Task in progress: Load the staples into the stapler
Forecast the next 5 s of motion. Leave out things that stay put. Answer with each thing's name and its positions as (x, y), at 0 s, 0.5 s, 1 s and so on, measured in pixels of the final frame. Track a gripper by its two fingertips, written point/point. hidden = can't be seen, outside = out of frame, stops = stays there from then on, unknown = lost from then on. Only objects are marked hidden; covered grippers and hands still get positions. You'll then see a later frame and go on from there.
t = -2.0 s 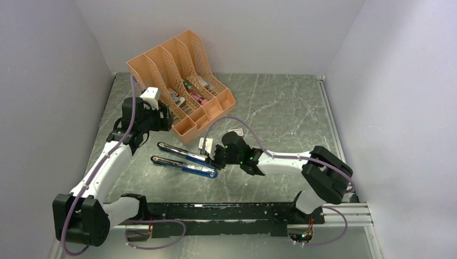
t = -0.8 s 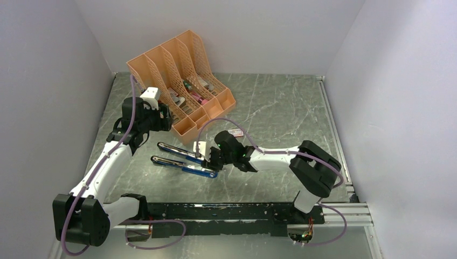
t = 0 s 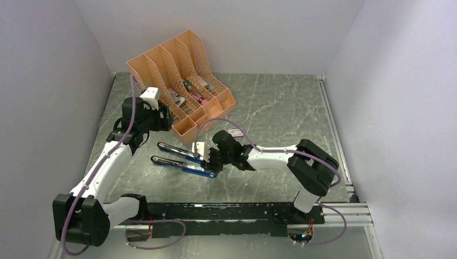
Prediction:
robot's left gripper: (158, 118)/(173, 120) (163, 123)/(179, 123) (179, 143)/(194, 143) (186, 162)/(201, 163) (193, 165)/(200, 166) (193, 165)/(202, 166) (184, 152)/(196, 153) (165, 132)/(179, 131) stops

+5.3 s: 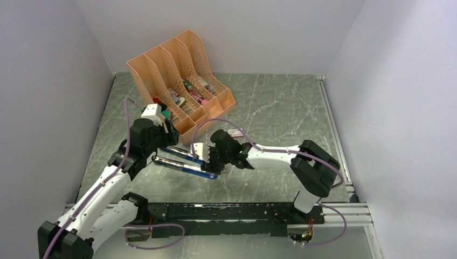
robot's right gripper: (206, 171)/(206, 159) (205, 164)/(208, 152) (232, 144)/(238, 141) (256, 150)/(260, 150) (257, 154)/(261, 154) stops

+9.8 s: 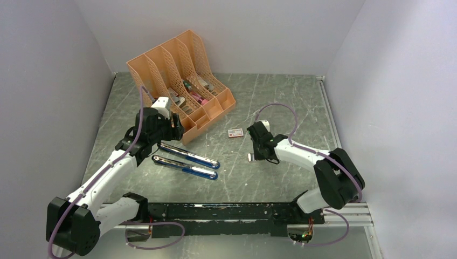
robot's right gripper: (258, 156)/(262, 155) (259, 154)/(261, 154) (259, 153)/(261, 153) (259, 154)/(263, 154) (259, 155)/(262, 155) (260, 155)/(262, 155) (261, 154)/(262, 154) (255, 148)/(257, 148) (235, 154)/(236, 153) (239, 158)/(240, 158) (239, 159)/(240, 158)

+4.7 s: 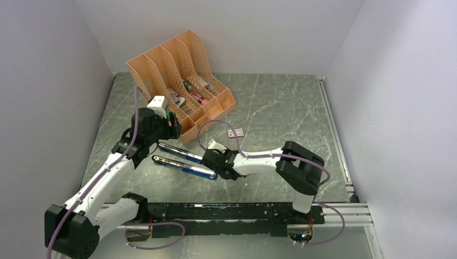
robot's right gripper: (240, 157)/(240, 156) (239, 160)/(240, 159) (238, 161)/(239, 160) (236, 163)/(239, 160) (231, 167)/(236, 161) (236, 164)/(244, 160) (236, 166)/(243, 163) (236, 164)/(242, 162) (236, 164)/(239, 163) (233, 163)/(235, 162) (214, 153)/(215, 151)

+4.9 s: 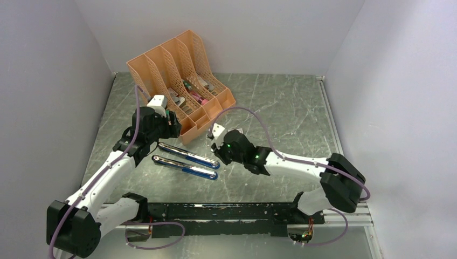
robot's right gripper: (216, 153)/(217, 151) (208, 157)/(209, 155) (205, 159)/(207, 157) (205, 159)/(207, 157) (205, 160)/(206, 159) (205, 161)/(206, 159) (205, 159)/(207, 157) stops

